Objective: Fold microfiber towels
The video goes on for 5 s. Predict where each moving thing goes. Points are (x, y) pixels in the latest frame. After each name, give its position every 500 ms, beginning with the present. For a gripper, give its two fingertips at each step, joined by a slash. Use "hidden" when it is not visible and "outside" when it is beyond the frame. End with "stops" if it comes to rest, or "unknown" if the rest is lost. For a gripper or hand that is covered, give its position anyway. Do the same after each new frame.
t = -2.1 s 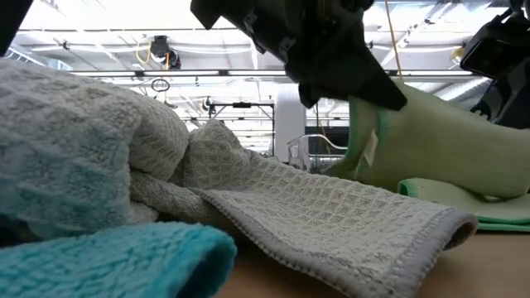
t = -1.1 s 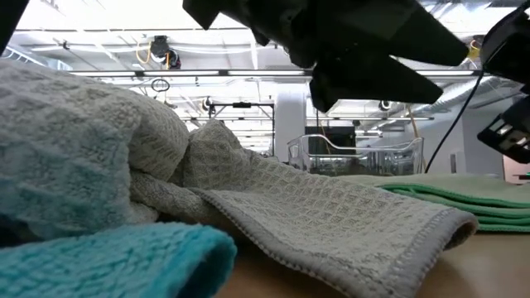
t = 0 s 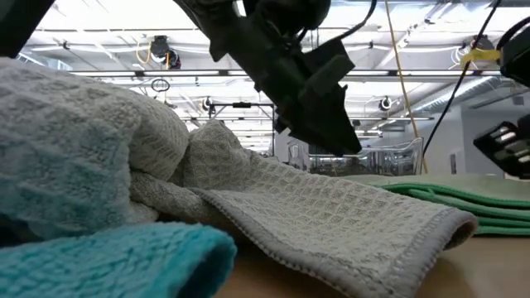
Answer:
green microfiber towel: (449, 202) (449, 202) (449, 202) (447, 201) (435, 189) (433, 179) (431, 170) (416, 165) (409, 164) (417, 167) (420, 167)
robot's left gripper: (343, 155)/(357, 151) (346, 183)/(358, 180) (354, 195)/(362, 193) (364, 190)/(365, 190) (358, 155)/(359, 155) (355, 140)/(356, 140) (383, 107)/(383, 107) (369, 114)/(370, 114) (364, 119)/(364, 119) (380, 119)/(380, 120) (360, 119)/(361, 119)
robot's right gripper: outside (503, 143)/(488, 158) (468, 159)/(462, 173) (473, 176)/(466, 189) (445, 165)/(444, 166) (442, 148)/(441, 149) (459, 123)/(458, 123) (443, 117)/(442, 117) (427, 118)/(426, 118) (459, 142)/(458, 142) (423, 106)/(422, 105)

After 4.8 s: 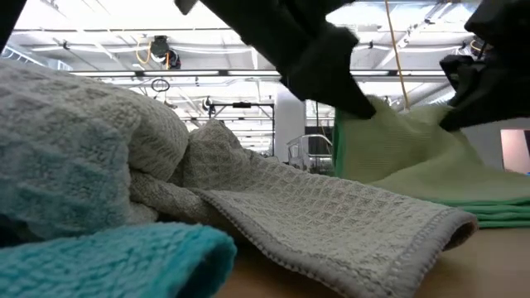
green microfiber towel: (422, 169) (415, 164) (423, 162) (436, 168) (438, 175) (438, 183) (435, 184) (429, 176) (424, 169) (386, 127) (344, 82)
robot's left gripper: (369, 113)/(369, 113) (364, 112)/(365, 113) (389, 111)/(390, 111) (413, 136)/(415, 136) (413, 157)/(417, 156) (413, 120)/(427, 107) (374, 172)/(401, 154) (380, 206)/(407, 188) (384, 165)/(386, 163) (334, 106)/(334, 106) (322, 68)/(322, 67)
robot's right gripper: (437, 123)/(436, 123) (429, 110)/(428, 109) (472, 135)/(470, 135) (513, 150)/(496, 153) (483, 77)/(453, 99) (487, 179)/(483, 180) (485, 197)/(485, 197) (482, 193)/(482, 193) (486, 137)/(466, 141) (410, 59)/(407, 58) (404, 52)/(403, 49)

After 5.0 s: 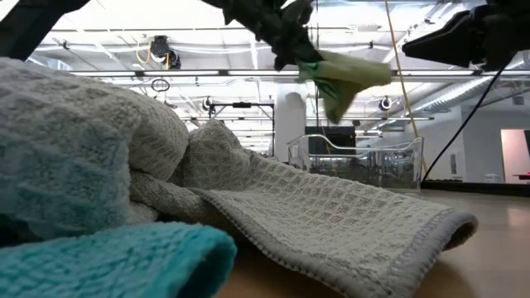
green microfiber towel: (343, 80) (354, 104) (351, 111) (346, 116) (340, 114) (334, 112) (335, 112) (336, 113) (337, 113) (345, 123) (350, 138)
robot's left gripper: (322, 67)/(323, 66) (335, 86)/(335, 85) (324, 109)/(325, 109) (329, 103)/(329, 103) (321, 99)/(321, 100) (313, 95)/(312, 96) (313, 92)/(313, 93) (315, 92)/(314, 93) (318, 97)/(318, 98) (317, 110)/(316, 112) (314, 119)/(314, 119)
robot's right gripper: (404, 51)/(404, 48) (400, 56)/(401, 53) (382, 35)/(386, 37) (345, 48)/(345, 48) (348, 77)/(342, 79) (340, 69)/(331, 73) (336, 87)/(330, 91) (341, 108)/(336, 110) (351, 116)/(350, 116) (365, 124)/(365, 124) (365, 143)/(364, 143)

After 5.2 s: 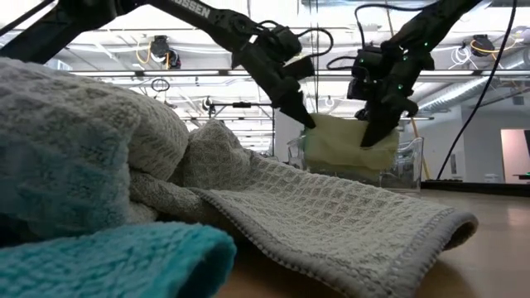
green microfiber towel: (350, 146) (347, 156) (348, 162) (346, 163) (345, 164) (344, 166) (340, 170) (342, 174) (345, 174) stops
clear plastic bin: (356, 164) (356, 164) (354, 164) (343, 163) (342, 163) (341, 163) (341, 163) (347, 163) (353, 162) stops
robot's left gripper: (313, 127)/(313, 127) (308, 143)/(308, 143) (310, 149)/(311, 148) (308, 156)/(309, 155) (307, 156)/(308, 155) (307, 156)/(308, 155) (304, 138)/(309, 135) (319, 130)/(325, 129) (314, 125)/(315, 125) (308, 116)/(309, 116) (271, 138)/(271, 138)
robot's right gripper: (365, 146)/(365, 146) (361, 161)/(360, 161) (367, 171)/(367, 171) (366, 168)/(364, 169) (357, 136)/(355, 136) (343, 154)/(343, 154) (339, 159)/(339, 159) (344, 174)/(344, 174) (348, 161)/(348, 161) (333, 148)/(333, 148) (325, 170)/(325, 170)

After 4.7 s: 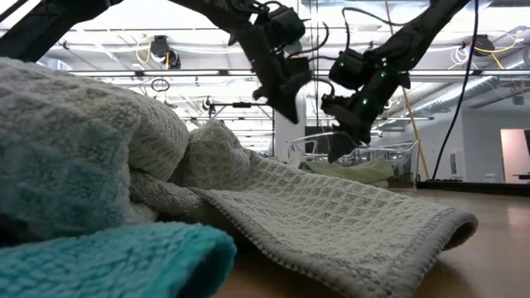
robot's left gripper: (295, 124)/(295, 124) (265, 130)/(266, 130) (269, 92)/(269, 92) (281, 79)/(281, 79) (283, 76)/(283, 76) (283, 75)/(284, 75) (284, 75)/(284, 75) (298, 81)/(299, 81) (343, 94)/(344, 94) (343, 100)/(354, 97) (346, 118)/(352, 120)
robot's right gripper: (332, 160)/(332, 160) (328, 185)/(328, 185) (331, 154)/(331, 154) (352, 174)/(352, 174) (348, 159)/(348, 159) (360, 171)/(360, 171) (359, 171)/(359, 171) (375, 135)/(375, 135) (387, 133)/(387, 133) (387, 108)/(387, 108) (399, 96)/(399, 96)

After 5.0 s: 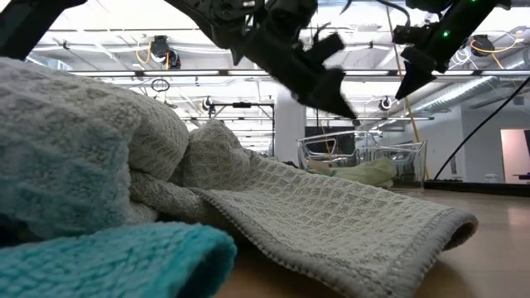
green microfiber towel: (352, 174) (353, 174) (345, 174) (343, 175) (344, 175) (345, 175) (342, 175) stops
clear plastic bin: (362, 161) (363, 162) (351, 164) (348, 165) (349, 165) (351, 165) (347, 165) stops
robot's left gripper: (346, 118)/(352, 120) (332, 133)/(334, 136) (291, 131)/(294, 134) (281, 138)/(284, 140) (289, 144)/(293, 146) (278, 142)/(281, 144) (275, 137)/(278, 139) (255, 122)/(258, 123) (232, 156)/(234, 156) (209, 173)/(213, 179) (226, 169)/(226, 169)
robot's right gripper: (399, 96)/(399, 96) (390, 108)/(390, 108) (392, 137)/(392, 137) (403, 131)/(403, 131) (393, 144)/(393, 144) (408, 130)/(408, 130) (414, 144)/(414, 144) (413, 146)/(413, 146) (409, 135)/(409, 135) (380, 117)/(380, 117) (355, 96)/(355, 96)

